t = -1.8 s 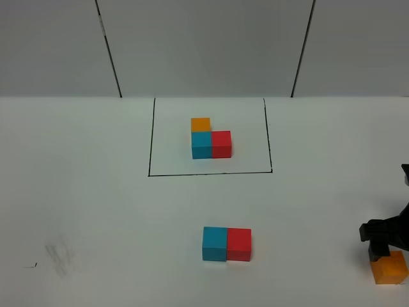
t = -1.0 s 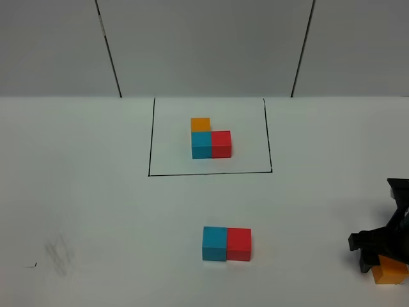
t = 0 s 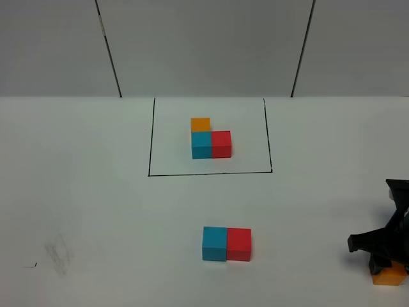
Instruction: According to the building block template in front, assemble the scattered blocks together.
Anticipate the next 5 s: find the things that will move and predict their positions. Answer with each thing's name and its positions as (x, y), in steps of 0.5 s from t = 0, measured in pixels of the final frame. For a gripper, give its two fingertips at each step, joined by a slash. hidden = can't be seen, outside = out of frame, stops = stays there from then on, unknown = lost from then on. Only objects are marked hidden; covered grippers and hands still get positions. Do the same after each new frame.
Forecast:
orange cube: (389, 269) (369, 206) (322, 196) (276, 187) (238, 182) (225, 184) (225, 186) (225, 188) (227, 194) (226, 197) (222, 199)
black robot gripper: (374, 274)/(407, 272) (354, 208)/(389, 209) (308, 199)/(340, 200) (261, 190)/(291, 190) (224, 187)/(251, 185) (211, 189)/(237, 186) (212, 192)/(238, 187) (212, 194)/(238, 188) (214, 200)/(240, 194) (212, 203)/(239, 198) (208, 204)/(235, 201)

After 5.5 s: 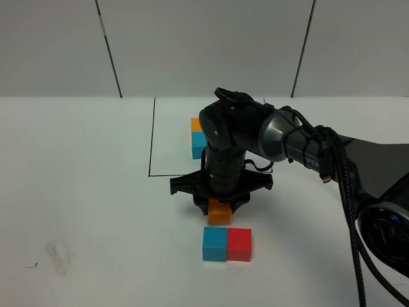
orange cube: (220, 210) (221, 217) (219, 220) (219, 222) (217, 224) (214, 225) stops
black robot gripper: (206, 214)/(233, 212) (207, 223)/(234, 221) (205, 226)/(231, 223) (204, 227)/(231, 224) (203, 230)/(230, 228) (200, 231)/(228, 228) stops

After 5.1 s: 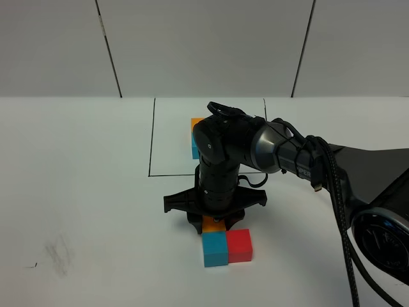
black robot gripper: (199, 233)/(227, 230) (193, 234)/(230, 230) (187, 235)/(234, 230) (190, 179)/(238, 168) (216, 104)/(267, 90) outside outside outside outside outside outside

